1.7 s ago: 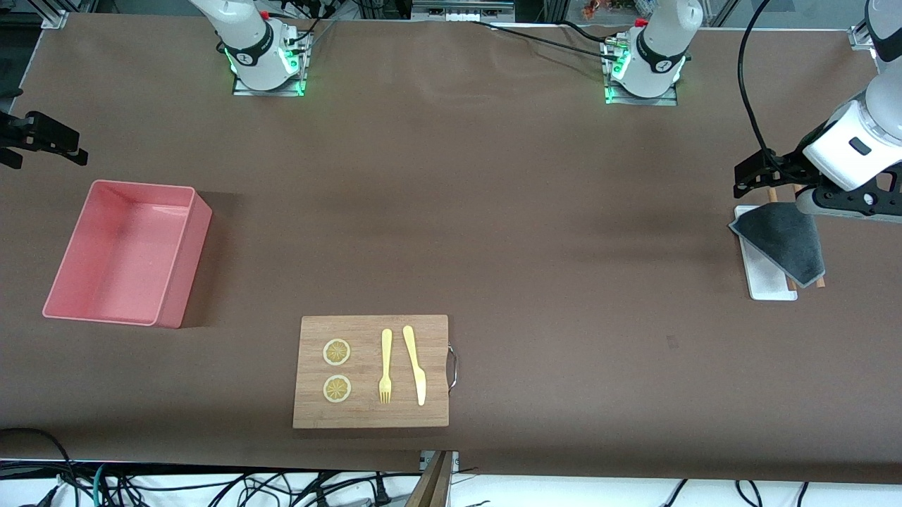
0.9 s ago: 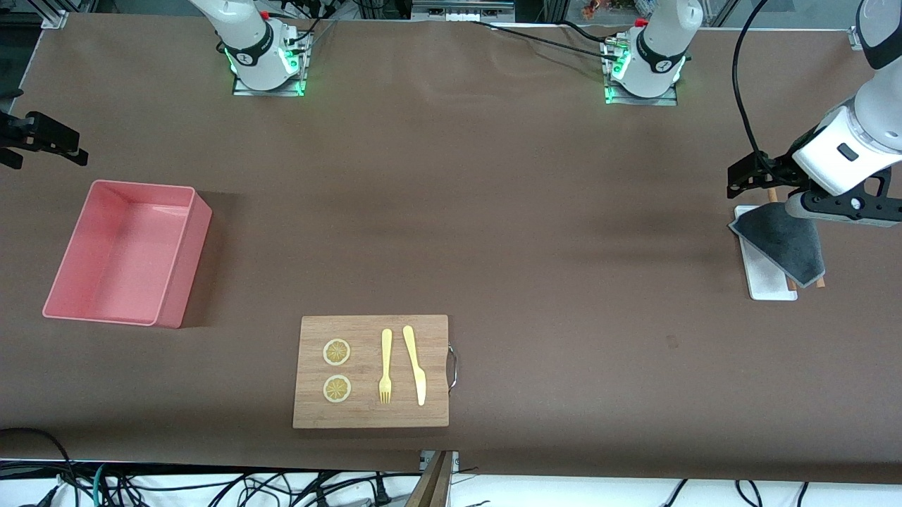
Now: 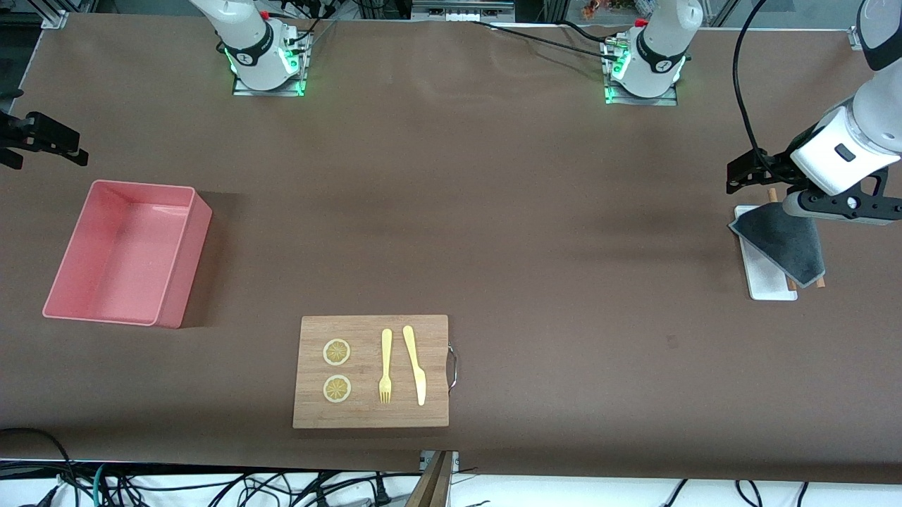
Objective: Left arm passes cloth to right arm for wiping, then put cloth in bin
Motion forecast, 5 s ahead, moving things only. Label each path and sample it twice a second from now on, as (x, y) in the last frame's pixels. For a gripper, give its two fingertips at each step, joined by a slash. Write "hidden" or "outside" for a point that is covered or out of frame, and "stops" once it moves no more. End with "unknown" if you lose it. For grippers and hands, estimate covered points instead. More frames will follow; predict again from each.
robot's left gripper: (730, 188)/(786, 194) (731, 186)/(787, 192) (734, 187)/(789, 195) (767, 197)/(819, 214) (803, 237)/(845, 268) (802, 256)/(834, 290) (798, 266)/(827, 300) (786, 266)/(813, 298) (787, 273)/(802, 292) (789, 273)/(804, 292) (791, 273)/(800, 285)
robot's right gripper: (23, 163)/(83, 160) (23, 163)/(83, 160) (23, 163)/(83, 160) (23, 163)/(84, 161) (23, 164)/(84, 161) (25, 165)/(85, 162) (27, 166)/(87, 164) (38, 175)/(95, 172) (47, 181)/(103, 178) (79, 189)/(132, 190) (149, 207)/(197, 214)

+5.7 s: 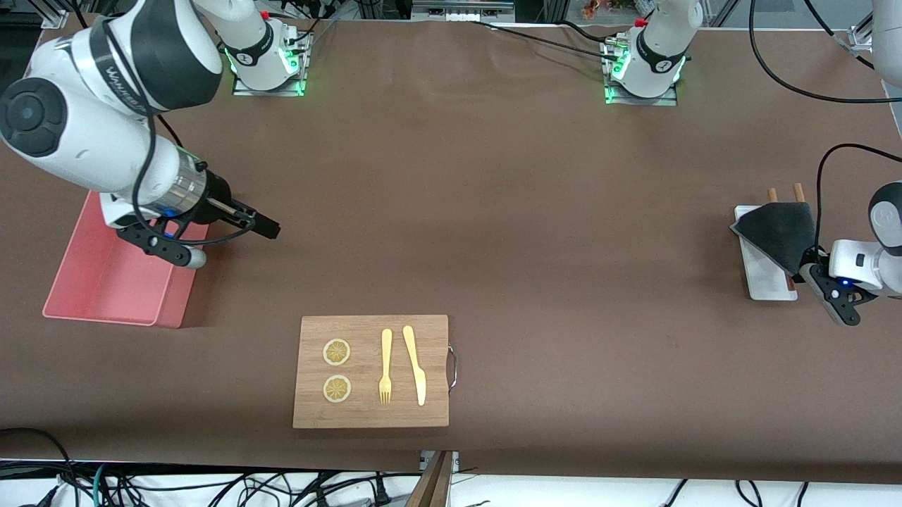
grey and pink cloth: (779, 232) (777, 248) (720, 264) (597, 260) (502, 243) (460, 221) (442, 206) (424, 189) (429, 194) (428, 191) (432, 197)
robot's left gripper: (799, 278)/(799, 279) (798, 258)/(799, 259) (752, 226)/(753, 226) (613, 214)/(613, 214) (494, 207)/(495, 208) (445, 178)/(446, 179) (437, 170)/(438, 171) (414, 144)/(415, 145) stops
robot's right gripper: (234, 214)/(275, 233) (268, 217)/(305, 241) (300, 212)/(333, 239) (335, 209)/(363, 240) (368, 206)/(393, 239) (381, 207)/(406, 239) (390, 214)/(415, 245) (401, 219)/(427, 250) (391, 210)/(426, 232) (386, 206)/(423, 225) (381, 196)/(422, 210)

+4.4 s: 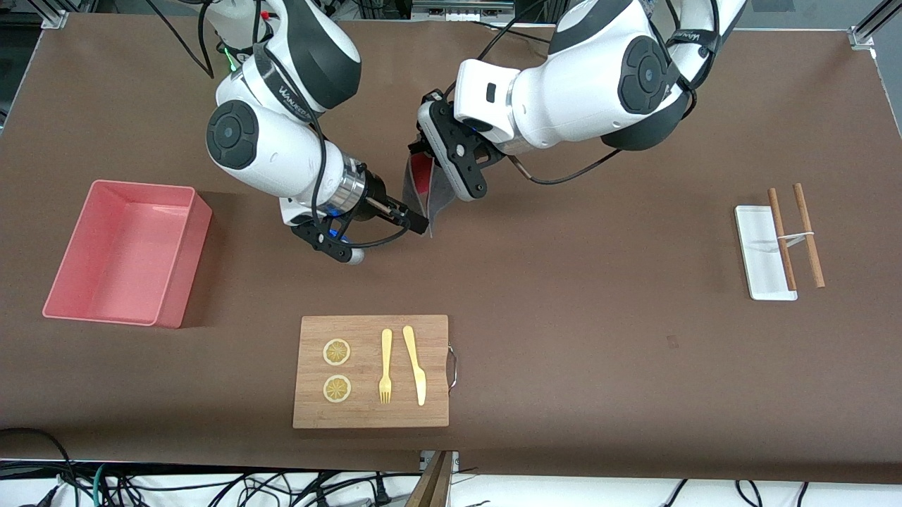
grey and pink cloth: (427, 189) (433, 198) (429, 192) (429, 190) (430, 189) (419, 203) (406, 221) (406, 232) (412, 242) (405, 250) (354, 258)
robot's left gripper: (414, 146)/(414, 146) (414, 146)/(414, 147) (415, 147)/(415, 148) (416, 148)/(416, 149) (416, 148)/(416, 149) (415, 146)/(418, 152) (417, 124)/(439, 166) (530, 163)/(568, 203) (656, 192)/(706, 219) (740, 211)/(800, 225) (738, 178)/(796, 188)
robot's right gripper: (386, 207)/(423, 226) (382, 198)/(422, 212) (381, 192)/(423, 204) (391, 188)/(432, 197) (404, 194)/(413, 196) (397, 203)/(398, 203) (393, 206)/(394, 206) (387, 218)/(388, 218) (401, 234)/(402, 235) (402, 245)/(403, 245) (324, 271)/(325, 271)

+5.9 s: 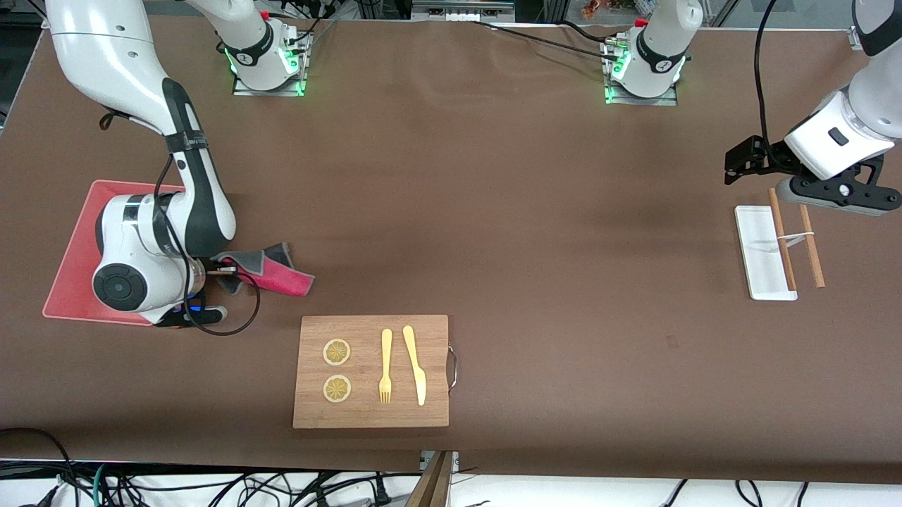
grey and pink cloth: (268, 272) (274, 271) (312, 270) (356, 272) (395, 267) (398, 264) (347, 265) (292, 266) (214, 245) (121, 217) (110, 221)
robot's right gripper: (218, 266)/(219, 266) (242, 260)/(243, 261) (305, 260)/(306, 260) (361, 257)/(362, 258) (403, 257)/(404, 257) (381, 253)/(382, 253) (306, 259)/(307, 259) (252, 258)/(253, 258) (187, 238)/(188, 238) (69, 203)/(71, 203) (69, 208)/(70, 208)

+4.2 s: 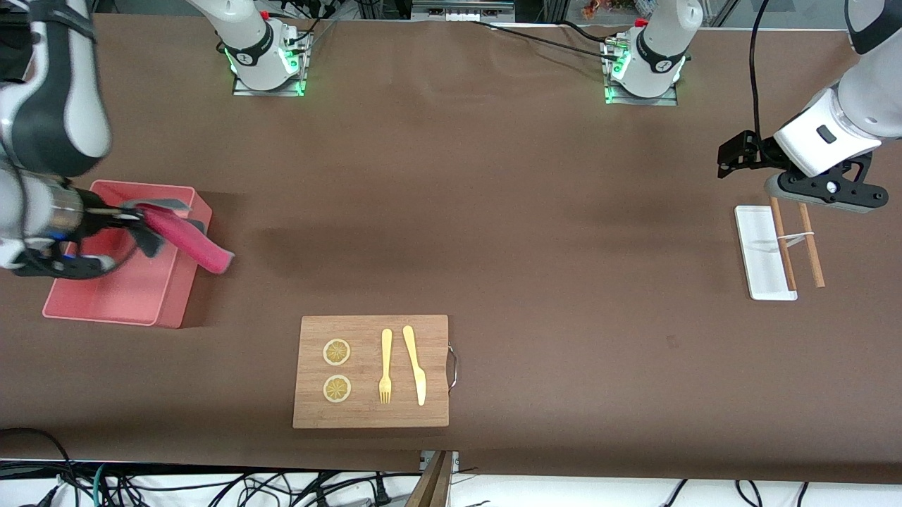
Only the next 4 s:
grey and pink cloth: (178, 232) (86, 207) (126, 230) (136, 239) (144, 243) (148, 240) stops
robot's right gripper: (139, 222)/(141, 222) (49, 195)/(50, 195) (89, 218)/(90, 217) (117, 235)/(119, 235) (80, 234)/(110, 232) (51, 206)/(102, 207) (59, 178)/(119, 176) (42, 151)/(106, 150) unknown

